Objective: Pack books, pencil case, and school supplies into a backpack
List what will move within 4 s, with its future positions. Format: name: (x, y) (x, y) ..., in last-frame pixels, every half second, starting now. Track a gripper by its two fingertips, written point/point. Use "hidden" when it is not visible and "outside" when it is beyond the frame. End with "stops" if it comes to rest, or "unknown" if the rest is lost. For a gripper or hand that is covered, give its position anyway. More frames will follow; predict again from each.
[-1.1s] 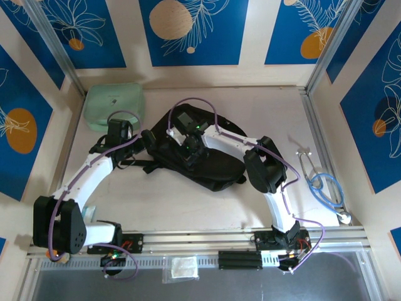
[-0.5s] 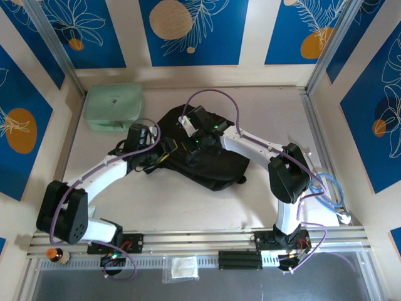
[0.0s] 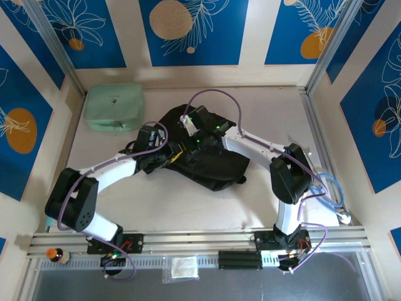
black backpack: (201, 147) (203, 147) (206, 141) (209, 136) (211, 133) stops
left gripper: (174, 162)/(180, 151) (174, 161)/(178, 155) (178, 146)/(181, 141) (182, 132)/(184, 127) (178, 122)/(178, 115) (148, 135)/(132, 129) (130, 156)/(98, 159) (136, 152)/(105, 153) (140, 149)/(110, 148)
right gripper: (186, 151)/(204, 152) (203, 136)/(221, 139) (210, 129)/(229, 132) (217, 122)/(237, 125) (226, 116)/(242, 116) (248, 124)/(265, 121) (261, 142)/(294, 149) (258, 141)/(291, 148) (256, 141)/(288, 147)

